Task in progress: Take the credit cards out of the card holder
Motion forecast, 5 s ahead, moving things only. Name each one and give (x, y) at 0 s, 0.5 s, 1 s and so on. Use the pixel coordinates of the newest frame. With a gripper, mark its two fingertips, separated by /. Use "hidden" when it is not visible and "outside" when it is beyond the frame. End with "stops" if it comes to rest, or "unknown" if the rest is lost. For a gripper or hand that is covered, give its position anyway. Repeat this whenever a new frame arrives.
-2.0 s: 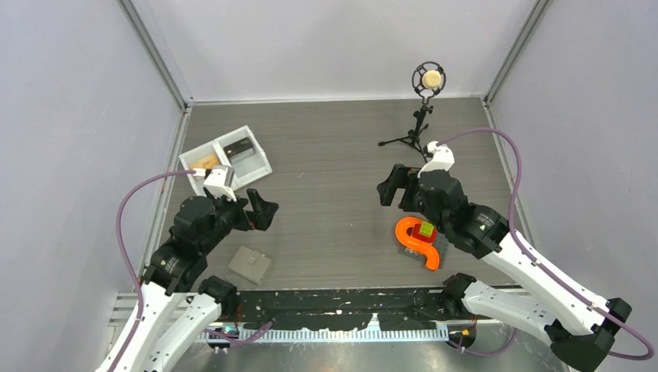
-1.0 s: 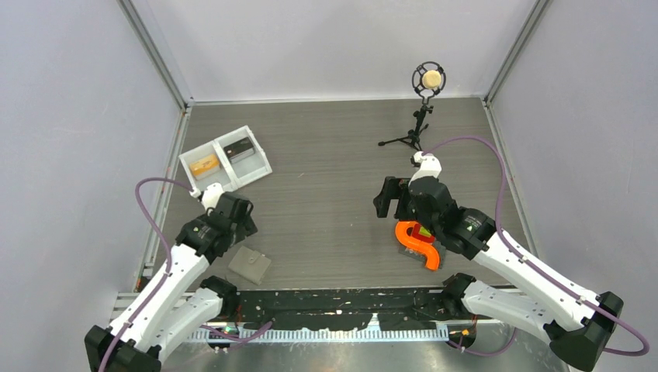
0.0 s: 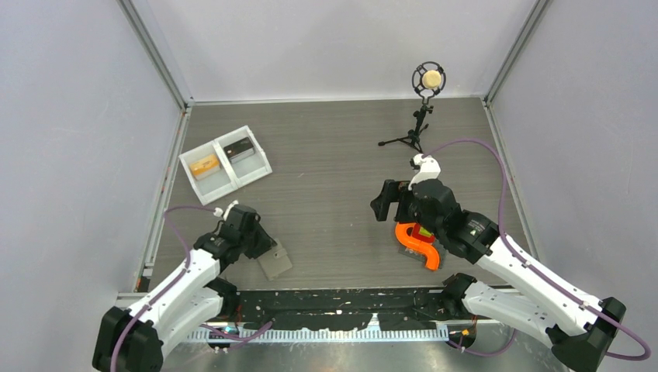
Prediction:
grey folding card holder: (273, 260) (275, 258) (276, 258) (276, 258) (276, 258) (276, 257) (291, 249) (303, 244) (307, 242) stops
robot's left gripper: (270, 246)/(274, 243) (249, 233)/(261, 225) (233, 259)/(243, 248) (234, 261)/(243, 250) (236, 263)/(245, 251) (243, 258)/(252, 247) (261, 252)/(279, 238) (276, 238)/(294, 227) (280, 238)/(297, 227) (284, 240)/(301, 231) (285, 242)/(302, 234)
robot's right gripper: (372, 203)/(401, 202) (351, 223)/(368, 221) (290, 243)/(305, 237) (272, 255)/(286, 250) (278, 255)/(288, 252) (285, 251)/(286, 251) (305, 240)/(306, 240) (310, 232)/(311, 232) stops

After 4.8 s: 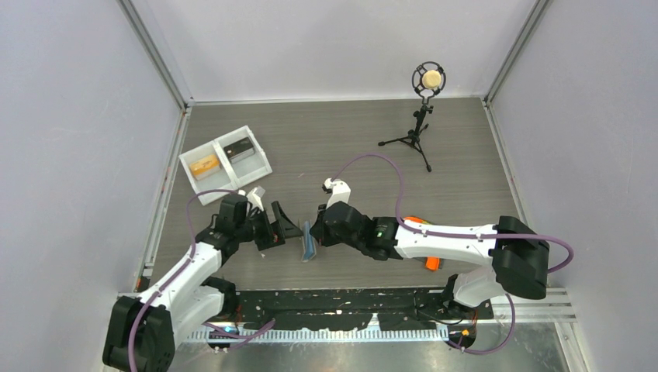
robot's left gripper: (285, 241)/(302, 232) (287, 239)/(304, 231) (288, 240)/(301, 235) (291, 239)/(293, 238) (282, 240)/(292, 236) (282, 244)/(285, 243) (286, 243)/(286, 242) (287, 243)/(287, 243) (291, 242)/(292, 242) (284, 245)/(293, 241) (286, 237)/(293, 234)
robot's right gripper: (312, 231)/(313, 231) (313, 231)/(314, 231) (319, 231)/(320, 231) (339, 229)/(343, 229) (325, 230)/(337, 228) (312, 238)/(323, 236) (314, 240)/(326, 238) (309, 239)/(317, 238) (304, 242)/(307, 241) (307, 244)/(311, 243) (308, 247)/(312, 246)

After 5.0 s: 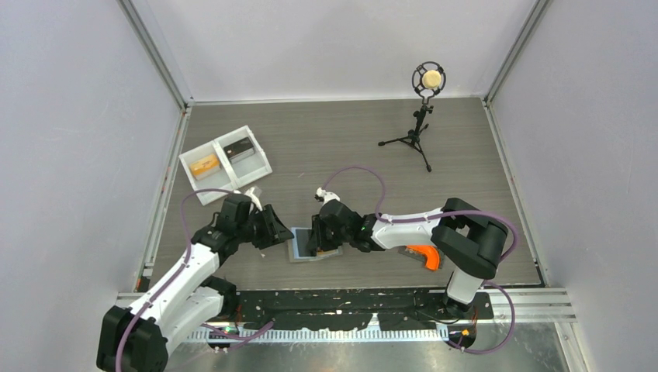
black credit card: (305, 243) (305, 243) (305, 243) (304, 243) (304, 243) (304, 243) (304, 243) (304, 243) (311, 241) (318, 229) (320, 221)
robot's left gripper: (284, 239)/(292, 234) (295, 238)/(297, 237) (290, 245)/(292, 244) (290, 246)/(291, 245) (290, 246)/(292, 245) (290, 246)/(292, 245) (290, 246)/(292, 245) (290, 246)/(292, 245) (291, 246)/(293, 245) (289, 246)/(293, 244) (288, 221)/(304, 211)
robot's right gripper: (308, 247)/(312, 246) (309, 248)/(312, 247) (307, 248)/(314, 246) (311, 243)/(319, 242) (308, 243)/(316, 242) (308, 244)/(315, 243) (309, 244)/(316, 243) (311, 244)/(312, 244) (318, 241)/(318, 241) (323, 232)/(324, 231) (336, 216)/(336, 215)

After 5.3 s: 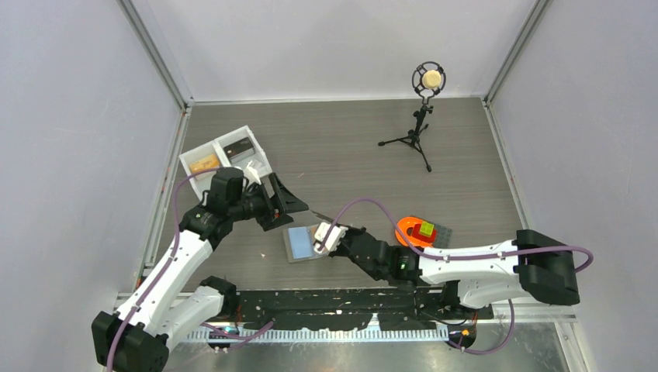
black credit card: (321, 216) (318, 218) (316, 220) (315, 214) (293, 193) (246, 162) (227, 146) (226, 144) (227, 145) (233, 146) (235, 145)
robot's left gripper: (293, 218)/(307, 206) (300, 221)/(309, 211) (308, 218)/(308, 218) (311, 215)/(312, 215) (287, 196)/(288, 196) (234, 159)/(234, 159) (221, 141)/(221, 141) (223, 146)/(224, 146) (223, 143)/(223, 142) (225, 144)/(228, 141) (225, 143)/(229, 138)
robot's right gripper: (331, 222)/(332, 222) (324, 227)/(324, 227) (320, 229)/(321, 227) (335, 219)/(344, 206) (334, 224)/(342, 214) (334, 217)/(354, 200) (336, 214)/(356, 198) (330, 211)/(351, 196) (330, 210)/(351, 194) stops

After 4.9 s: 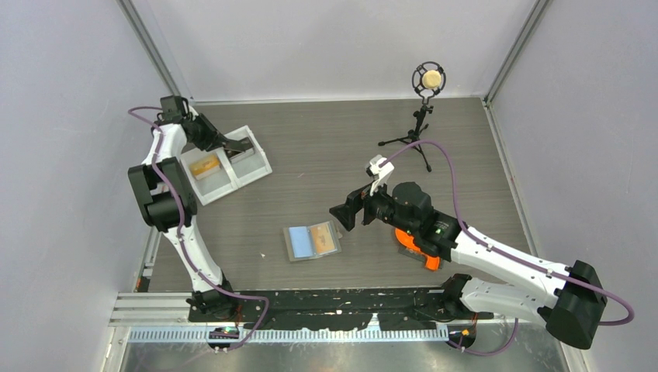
robot's left gripper: (225, 143)/(228, 140) (229, 142)/(232, 140) (231, 140)/(231, 140) (223, 145)/(230, 138) (230, 160)/(239, 152) (282, 218)/(291, 215) (295, 235)/(301, 233) (294, 244)/(299, 242) stops
robot's right gripper: (331, 209)/(353, 193) (333, 205)/(356, 190) (335, 203)/(357, 188) (336, 203)/(359, 189) (335, 208)/(359, 200) (340, 223)/(352, 220) (326, 235)/(336, 233) stops

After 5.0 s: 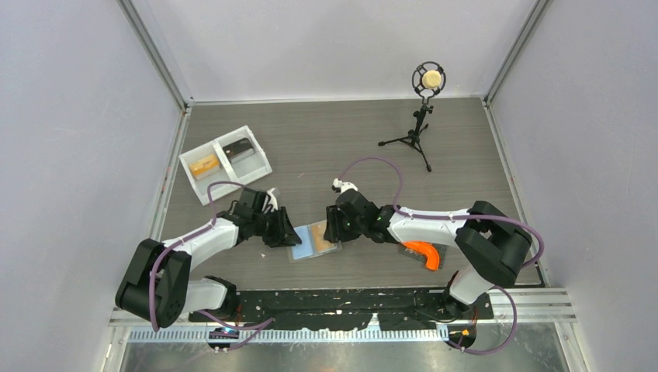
gold credit card: (324, 236) (324, 237) (324, 237) (323, 238) (322, 238) (318, 236) (311, 238) stops
robot's right gripper: (325, 237)/(335, 235) (325, 234)/(336, 232) (325, 236)/(335, 233) (324, 238)/(332, 235) (321, 239)/(330, 236) (314, 235)/(321, 233) (304, 239)/(311, 238) (303, 240)/(310, 238) (307, 236)/(314, 234) stops

